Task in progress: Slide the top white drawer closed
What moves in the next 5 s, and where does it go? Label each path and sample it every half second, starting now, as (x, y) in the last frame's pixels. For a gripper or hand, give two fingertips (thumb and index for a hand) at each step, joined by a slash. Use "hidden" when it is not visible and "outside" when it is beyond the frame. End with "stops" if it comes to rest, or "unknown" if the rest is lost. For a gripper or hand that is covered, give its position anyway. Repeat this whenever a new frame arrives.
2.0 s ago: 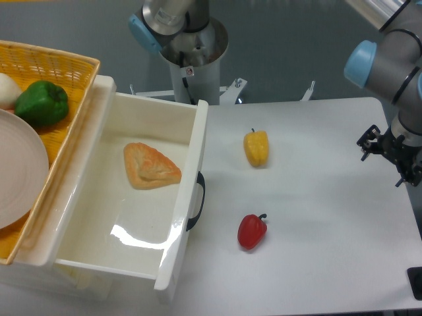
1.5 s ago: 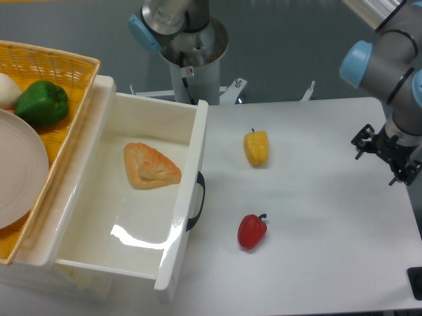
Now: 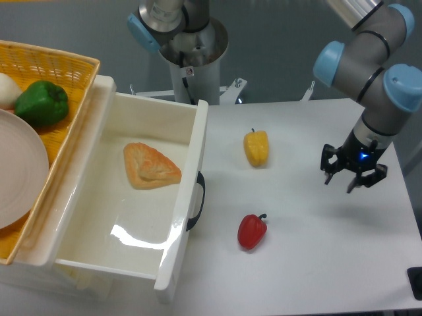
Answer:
top white drawer: (127, 190) (127, 190) (127, 190) (127, 190) (127, 190) (127, 190) (126, 190) (122, 189) (112, 188) (100, 187) (86, 185)
triangular pastry: (150, 167) (150, 167) (150, 167) (150, 167) (150, 167) (150, 167) (149, 167) (146, 166) (138, 166) (128, 164) (118, 163)
gripper: (347, 189)/(328, 182) (325, 195)/(313, 191) (295, 206)/(293, 205) (274, 208)/(273, 208) (245, 198)/(245, 198) (223, 200)/(223, 200) (210, 202)/(210, 202) (202, 198)/(202, 198) (193, 197)/(192, 197) (181, 194)/(180, 194) (170, 193)/(169, 193)

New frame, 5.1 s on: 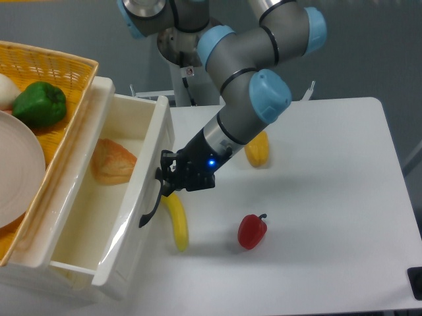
top white drawer: (82, 185) (70, 183) (59, 181) (47, 179) (39, 179) (35, 178) (35, 178) (34, 177) (28, 176) (24, 175) (24, 174)
triangular pastry: (115, 163) (106, 161) (97, 160) (89, 158) (82, 157) (78, 156) (78, 156) (77, 156) (72, 154) (67, 153) (67, 152)
white drawer cabinet: (47, 195) (46, 195) (44, 195) (42, 194) (37, 193) (34, 193) (34, 193) (33, 193) (29, 191) (25, 191) (25, 190)
yellow wicker basket: (28, 139) (27, 138) (25, 137) (23, 136) (19, 134) (17, 132) (17, 132) (16, 132) (12, 129) (9, 127) (9, 126)
green bell pepper: (39, 104) (37, 104) (35, 104) (32, 103) (27, 102) (22, 102) (22, 102) (21, 102) (16, 101) (11, 101) (11, 100)
pale round plate: (9, 169) (9, 168) (7, 168) (6, 167) (4, 166) (3, 165) (3, 165) (3, 164) (3, 162) stops
gripper: (164, 192)/(163, 192) (151, 192)/(150, 191) (133, 190)/(132, 190) (122, 187)/(121, 187) (111, 186)/(109, 185) (117, 188)/(116, 187) (127, 193)/(125, 192) (116, 192)/(114, 191) (108, 189)/(106, 189) (103, 189)/(101, 188) (107, 192)/(106, 192)

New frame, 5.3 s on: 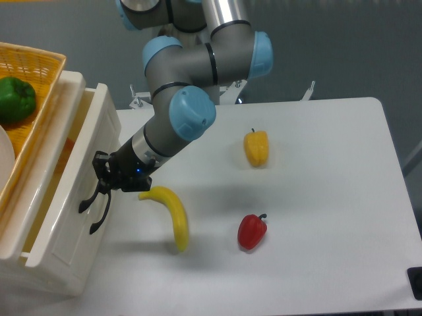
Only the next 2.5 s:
top white drawer: (24, 173) (17, 171) (20, 171) (20, 171) (20, 169) (51, 174)
triangular pastry: (67, 152) (60, 150) (62, 149) (62, 149) (62, 148) (80, 152)
human hand: outside (112, 303)/(105, 306) (99, 261)/(86, 271) (102, 190)/(76, 197) (94, 193)/(81, 192) (123, 194)/(111, 192)
gripper: (104, 190)/(102, 189) (95, 188)/(93, 187) (150, 198)/(145, 196) (258, 191)/(239, 187) (323, 169)/(286, 169) (360, 173)/(321, 162)

